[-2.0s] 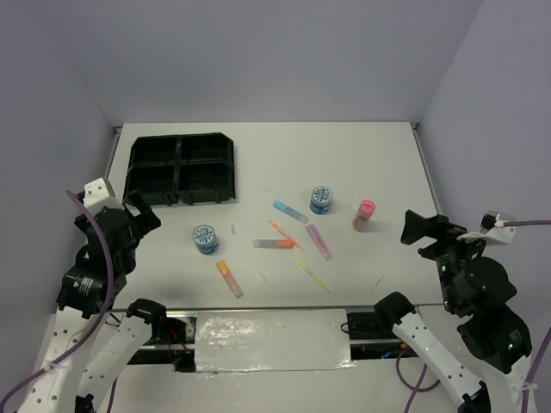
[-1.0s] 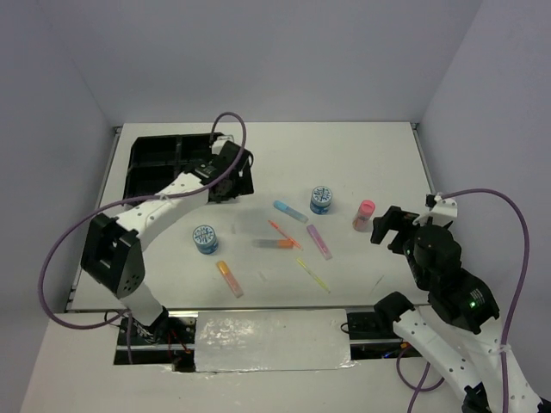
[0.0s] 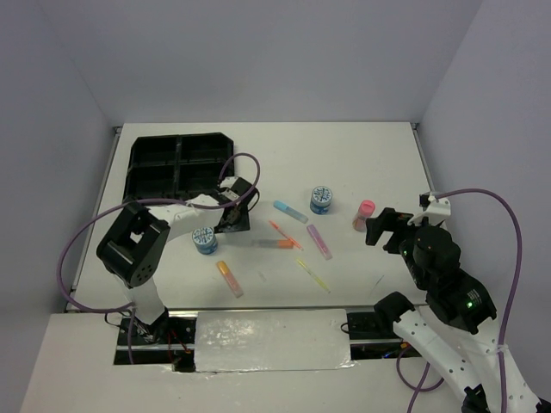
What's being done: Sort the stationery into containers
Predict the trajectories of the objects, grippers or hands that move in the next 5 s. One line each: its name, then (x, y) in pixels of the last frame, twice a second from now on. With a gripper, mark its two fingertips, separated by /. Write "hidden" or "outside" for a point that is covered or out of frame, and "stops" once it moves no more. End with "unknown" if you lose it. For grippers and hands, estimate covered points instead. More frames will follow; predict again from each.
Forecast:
thin yellow pen: (313, 275) (313, 275) (313, 275) (313, 275) (312, 275) (298, 267) (263, 262) (251, 260) (249, 251) (251, 248) (253, 244)
clear pen cap: (232, 229) (232, 229) (212, 209) hidden hidden (194, 204) (232, 200) (241, 201) (242, 204) stops
robot's left gripper: (223, 229)/(241, 227) (235, 228)/(237, 228) (234, 198)/(236, 198) (186, 204)/(188, 204) (183, 212)/(185, 212) (192, 208)/(194, 208) (235, 200)/(236, 200) (239, 200)/(240, 200) (243, 205)/(243, 206) stops
robot's right gripper: (367, 217)/(399, 221) (366, 217)/(398, 221) (313, 245)/(342, 238) (305, 277)/(324, 266) (310, 275)/(312, 274) (300, 273)/(300, 273) (259, 267)/(259, 267) (250, 262)/(250, 262) (248, 253)/(248, 253) (250, 250)/(250, 250) (252, 246)/(252, 246)

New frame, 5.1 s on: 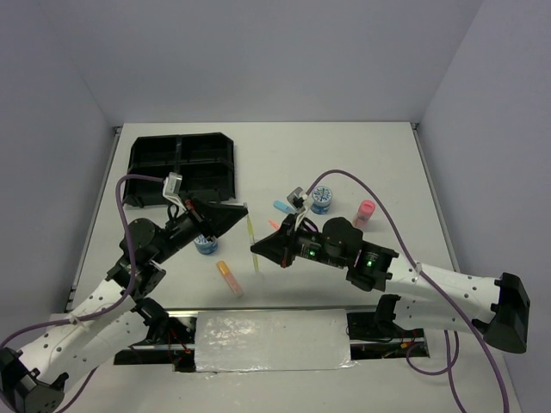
thin yellow pen: (253, 244) (250, 243) (249, 241) (250, 238) (252, 236) (253, 232) (251, 228) (246, 222) (241, 213) (227, 182) (196, 146)
clear pen cap: (245, 206) (244, 206) (244, 207) (244, 208) (244, 206) (244, 204) (242, 200) (238, 194) (231, 185) (219, 159) (180, 130)
robot's left gripper: (245, 208)/(246, 209) (245, 207)/(245, 208) (245, 209)/(246, 209) (246, 211)/(246, 212) (245, 208)/(246, 209) (246, 205)/(247, 206) (245, 203)/(245, 204) (240, 196)/(241, 197) (233, 191)/(236, 193) (160, 191)/(184, 189) (134, 228)/(167, 223)
robot's right gripper: (252, 244)/(252, 244) (248, 242)/(248, 242) (249, 238)/(249, 238) (250, 238)/(250, 238) (250, 234)/(250, 234) (252, 231)/(252, 231) (249, 227)/(249, 227) (246, 219)/(246, 219) (241, 215)/(241, 215) (228, 185)/(228, 185) (199, 150)/(199, 150)

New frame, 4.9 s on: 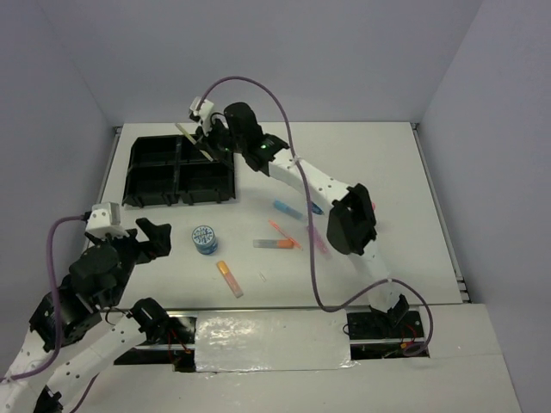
thin yellow pen: (195, 143) (203, 169) (204, 184) stops
thin orange pen: (286, 235) (286, 235) (286, 235) (286, 235) (286, 235) (286, 235) (285, 235) (288, 231) (291, 225) (311, 206) (325, 217)
clear pen cap: (179, 127) (190, 157) (192, 178) stops
robot's left gripper: (137, 228)/(169, 222) (141, 225)/(174, 223) (142, 225)/(175, 223) (147, 224)/(181, 220) (197, 226)/(226, 223) (204, 235)/(231, 231) (206, 237)/(233, 235) (204, 238)/(231, 235) (205, 239)/(232, 236) (227, 259)/(256, 253) (248, 269)/(273, 259)
robot's right gripper: (197, 145)/(197, 145) (211, 178)/(212, 175) (206, 181)/(216, 164) (249, 208)/(264, 194) (276, 232)/(289, 224) (276, 232)/(285, 225) (282, 235)/(288, 231) (285, 235)/(288, 233) (288, 233)/(290, 232) (310, 201)/(311, 201) (325, 218)/(327, 218)

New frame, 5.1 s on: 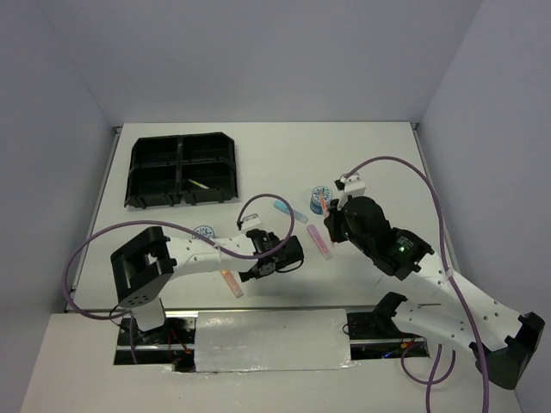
thin orange pen: (327, 221) (327, 224) (325, 225) (319, 228) (285, 254) (260, 264) (255, 263) (255, 260) (257, 258) (262, 255) (267, 250)
clear pen cap: (263, 276) hidden hidden hidden hidden (245, 221) (247, 221) (247, 221) (249, 222) (255, 223) (260, 221)
robot's left gripper: (247, 271)/(271, 262) (250, 279)/(270, 270) (254, 280)/(268, 274) (259, 275)/(261, 275) (249, 223)/(251, 222) (247, 224)/(248, 225) (248, 224)/(249, 224) (248, 224)/(249, 224) (252, 227)/(253, 227) (257, 228)/(259, 229) (263, 226)/(264, 227)
robot's right gripper: (326, 220)/(328, 219) (325, 224)/(327, 223) (324, 224)/(326, 224) (318, 227)/(320, 227) (283, 256)/(284, 255) (255, 264)/(256, 263) (254, 263)/(255, 262) (254, 259)/(255, 258) (254, 255)/(255, 254) (262, 252)/(262, 251) (266, 247)/(266, 246)

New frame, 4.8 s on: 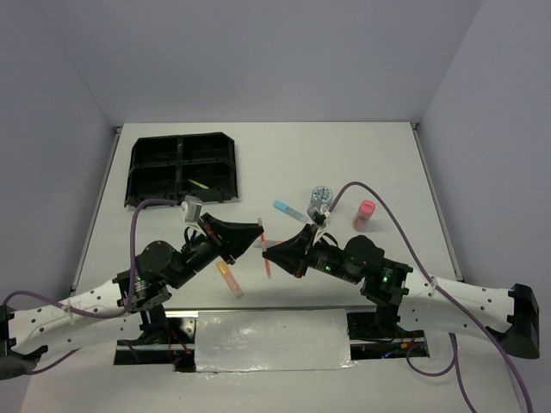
thin orange pen: (265, 252) (271, 246) (273, 241) (271, 237) (269, 232) (267, 228) (264, 225) (263, 214) (257, 220) (252, 227) (250, 234)
clear pen cap: (260, 223) (261, 219) (262, 214) (262, 209) (260, 205) (255, 200) (252, 197) (255, 187) (249, 194) (243, 202) (239, 210)
robot's left gripper: (262, 228)/(263, 229) (263, 224)/(264, 225) (265, 221)/(266, 222) (267, 217)/(267, 218) (265, 214)/(266, 215) (261, 210)/(262, 210) (257, 206)/(258, 207) (248, 226)/(266, 237) (236, 221)/(258, 232) (240, 217)/(259, 228) (240, 216)/(257, 226)
robot's right gripper: (264, 249)/(264, 248) (269, 243)/(270, 242) (271, 239)/(272, 237) (270, 235)/(270, 233) (269, 231)/(269, 230) (265, 226)/(266, 225) (262, 221)/(263, 220) (262, 211)/(263, 210) (257, 219)/(257, 218) (251, 229)/(252, 228) (249, 238)/(249, 236)

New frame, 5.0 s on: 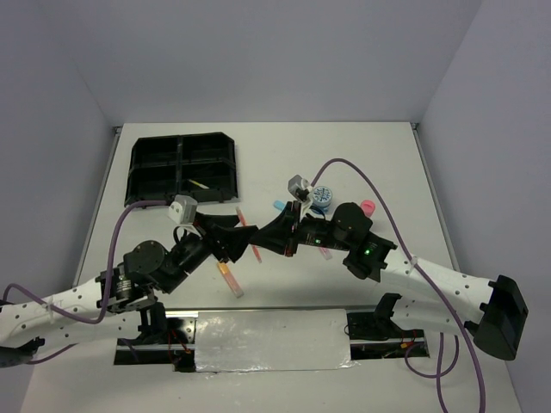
thin orange pen: (250, 235) (245, 227) (215, 176) (216, 169) (214, 168) hidden (204, 184) stops
clear pen cap: (238, 211) (236, 203) (201, 158) hidden hidden hidden hidden (193, 180) stops
orange highlighter with yellow-orange cap: (230, 279) (230, 279) (230, 279) (230, 279) (230, 279) (230, 279) (230, 279) (230, 279) (226, 279) hidden (206, 160)
robot's left gripper: (241, 216)/(258, 226) (251, 220)/(254, 221) (197, 165)/(200, 163) (201, 162)/(203, 159) (198, 162)/(202, 156) (187, 169)/(204, 147) (195, 200)/(221, 182) (212, 273)/(240, 260) (215, 281)/(234, 271) (224, 278)/(233, 274) (204, 174)/(211, 167)
robot's right gripper: (249, 238)/(249, 236) (246, 247)/(253, 224) (281, 238)/(295, 214) (282, 252)/(296, 228) (276, 256)/(290, 232) (275, 257)/(288, 233) (282, 244)/(301, 226) (297, 235)/(321, 226) (297, 240)/(320, 231) (296, 242)/(319, 232) (300, 232)/(323, 222)

